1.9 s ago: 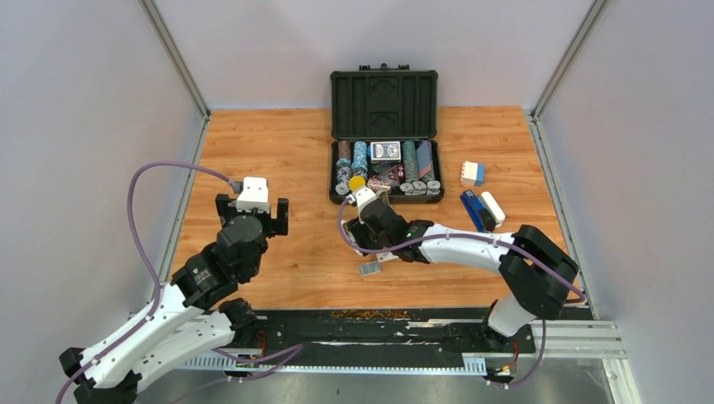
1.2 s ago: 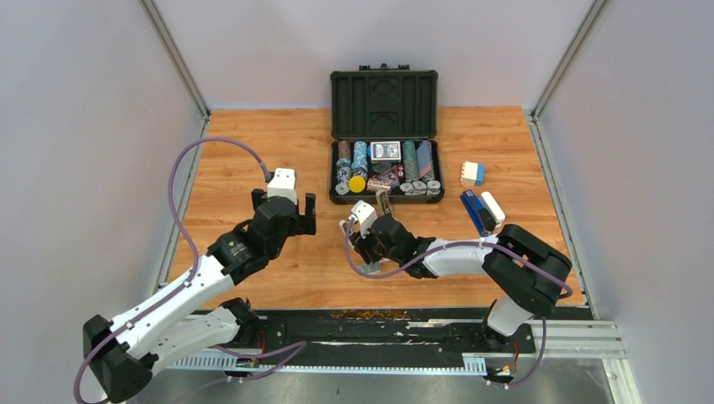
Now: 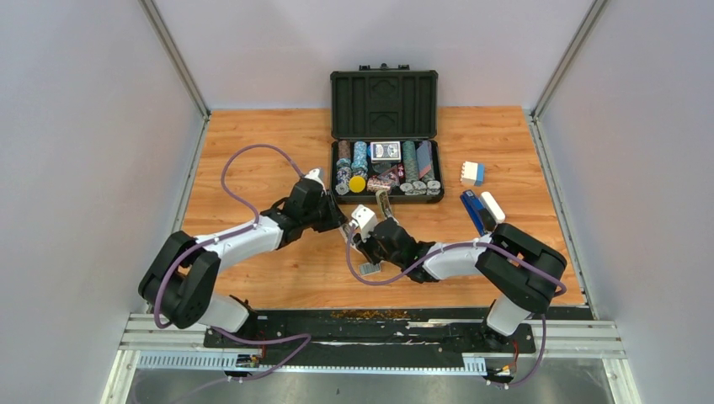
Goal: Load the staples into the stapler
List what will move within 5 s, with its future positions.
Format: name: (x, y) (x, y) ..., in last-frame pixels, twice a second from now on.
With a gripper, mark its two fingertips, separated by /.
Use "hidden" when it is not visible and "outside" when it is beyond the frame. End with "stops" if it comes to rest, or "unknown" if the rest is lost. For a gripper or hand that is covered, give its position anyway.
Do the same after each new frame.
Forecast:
robot's left gripper: (342, 222)/(347, 220) (357, 233)/(361, 232) (339, 230)/(355, 227) (282, 207)/(314, 205) (254, 206)/(290, 211) (261, 208)/(296, 215) (265, 208)/(299, 216) (266, 209)/(300, 216) (266, 208)/(300, 216) (269, 209)/(302, 217) (305, 234)/(336, 237)
robot's right gripper: (358, 246)/(361, 242) (358, 246)/(361, 242) (358, 254)/(371, 240) (351, 240)/(366, 225) (354, 245)/(361, 236) (360, 250)/(364, 244) (360, 250)/(364, 245) (359, 250)/(364, 245) (348, 245)/(359, 233) (352, 246)/(366, 230) (391, 225)/(421, 208)

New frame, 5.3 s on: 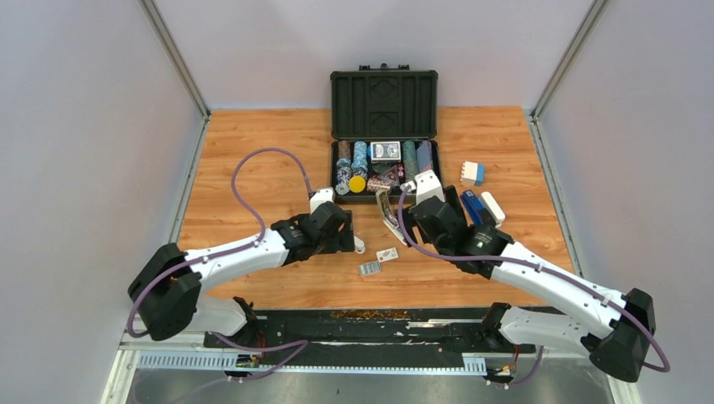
small white stapler: (356, 242) (357, 240) (354, 240) (352, 240) (351, 240) (347, 240) (348, 235) (347, 233) (339, 235) hidden (331, 242)
robot's left gripper: (321, 242)/(351, 240) (337, 240)/(362, 233) (340, 241)/(356, 236) (331, 239)/(351, 236) (340, 245)/(348, 243) (342, 245)/(342, 245) (345, 241)/(345, 241) (345, 241)/(345, 241) (313, 246)/(331, 237) (282, 249)/(308, 235) (290, 246)/(317, 233)
robot's right gripper: (410, 225)/(443, 210) (416, 229)/(450, 215) (416, 229)/(450, 215) (415, 231)/(449, 216) (411, 234)/(443, 219) (374, 242)/(402, 229) (348, 239)/(366, 232) (349, 237)/(355, 235) (340, 231)/(346, 229) (330, 243)/(337, 238) (343, 236)/(369, 222)

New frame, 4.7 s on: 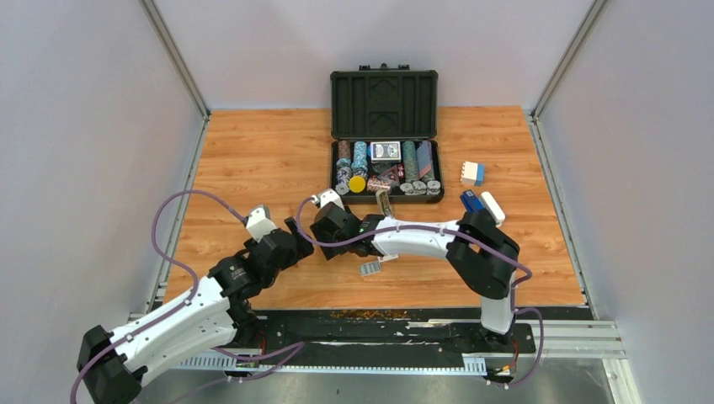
small white stapler: hidden (332, 242) (331, 239) (325, 221) (318, 185) (315, 170) stops
robot's left gripper: (282, 251)/(309, 238) (301, 244)/(328, 231) (326, 237)/(335, 232) (314, 225)/(319, 223) (312, 184)/(315, 182) (311, 168)/(313, 165) (308, 172)/(311, 168) (296, 177)/(308, 163) (292, 192)/(312, 176) (276, 210)/(302, 200) (264, 207)/(296, 206)
robot's right gripper: (328, 246)/(346, 236) (375, 232)/(404, 219) (412, 227)/(446, 220) (413, 231)/(447, 223) (411, 236)/(444, 226) (410, 238)/(443, 228) (408, 242)/(441, 231) (406, 247)/(437, 235) (386, 254)/(410, 242) (367, 262)/(379, 255) (365, 268)/(374, 263)

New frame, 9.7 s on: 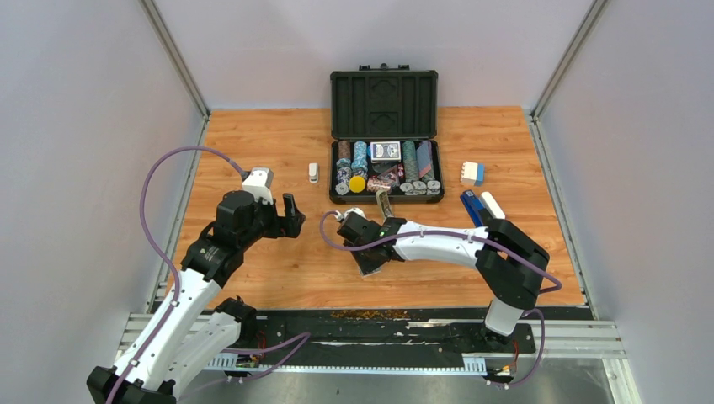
silver staple strip: hidden hidden (370, 269) (370, 269) hidden hidden hidden hidden hidden (411, 269) (409, 270)
robot's right gripper: (364, 268)/(368, 265) (364, 263)/(371, 257) (368, 267)/(374, 262) (368, 269)/(373, 265) (368, 268)/(371, 265) (380, 253)/(383, 251) (410, 265)/(414, 263) (407, 270)/(414, 267) (406, 267)/(416, 264) stops

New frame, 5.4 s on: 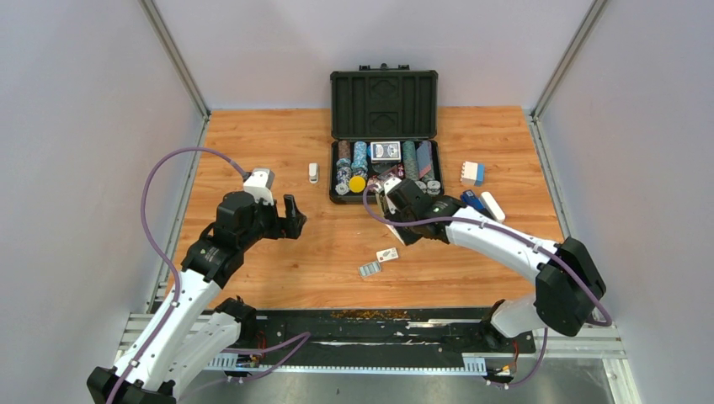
robot's right gripper: (404, 235)/(407, 233) (399, 213)/(401, 211) (396, 218)/(399, 216) (396, 222)/(398, 220) stops

